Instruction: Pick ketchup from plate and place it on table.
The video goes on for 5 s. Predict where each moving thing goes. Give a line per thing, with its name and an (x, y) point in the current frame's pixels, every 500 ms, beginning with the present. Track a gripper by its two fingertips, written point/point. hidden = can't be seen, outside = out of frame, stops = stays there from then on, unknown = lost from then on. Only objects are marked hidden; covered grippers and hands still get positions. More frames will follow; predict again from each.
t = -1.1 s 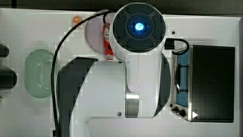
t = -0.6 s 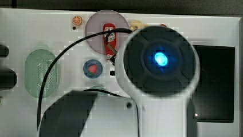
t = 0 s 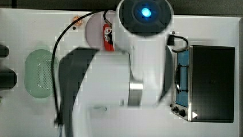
red ketchup bottle: (110, 41) (110, 41) (110, 41) hidden hidden hidden hidden hidden hidden (134, 64) hidden
gripper: (136, 63)/(118, 46) (128, 58)/(112, 46) (125, 47)/(110, 42) (123, 43)/(108, 41) (118, 39)/(103, 38) (117, 36)/(106, 36) (118, 40)/(107, 38) (123, 38)/(109, 35) (139, 52)/(122, 48) (141, 77)/(128, 73) (133, 91)/(122, 88)

